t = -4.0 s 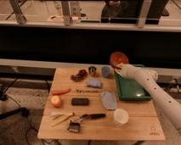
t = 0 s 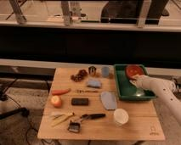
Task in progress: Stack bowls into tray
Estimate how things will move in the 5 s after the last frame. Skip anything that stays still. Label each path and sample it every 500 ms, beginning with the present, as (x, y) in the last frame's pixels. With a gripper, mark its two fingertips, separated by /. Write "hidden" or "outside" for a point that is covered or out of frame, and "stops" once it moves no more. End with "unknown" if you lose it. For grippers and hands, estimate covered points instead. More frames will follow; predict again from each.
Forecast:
red bowl: (135, 73) (135, 73) (136, 74) (135, 74) (134, 75) (133, 75) (133, 74) (133, 74) (132, 75) (132, 76) (131, 77)
robot's right gripper: (130, 80)/(133, 74) (131, 81)/(134, 75) (133, 81)/(135, 76) (133, 80)/(134, 79) (131, 81)/(132, 80) (130, 81)/(131, 80) (130, 81)/(131, 80) (131, 80)/(131, 79) (128, 84)/(132, 76) (127, 89)/(132, 73) (125, 92)/(129, 76)

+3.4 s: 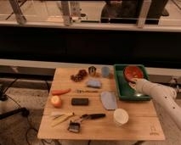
red bowl: (133, 74) (132, 75) (132, 76) (131, 77) (131, 78) (130, 79) stops
robot's right gripper: (131, 80)/(131, 79) (129, 83)/(131, 76) (127, 89)/(133, 73) (125, 91)/(130, 75) (125, 90)/(128, 78) (126, 87)/(127, 82) (125, 91)/(128, 77) (125, 92)/(129, 76) (126, 91)/(129, 75) (127, 88)/(131, 72) (133, 84)/(137, 68)

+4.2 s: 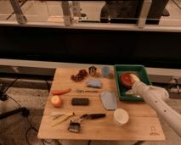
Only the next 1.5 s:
robot's right gripper: (126, 90)/(130, 74) (129, 87)/(132, 71) (136, 82)/(142, 65) (137, 79)/(144, 62)

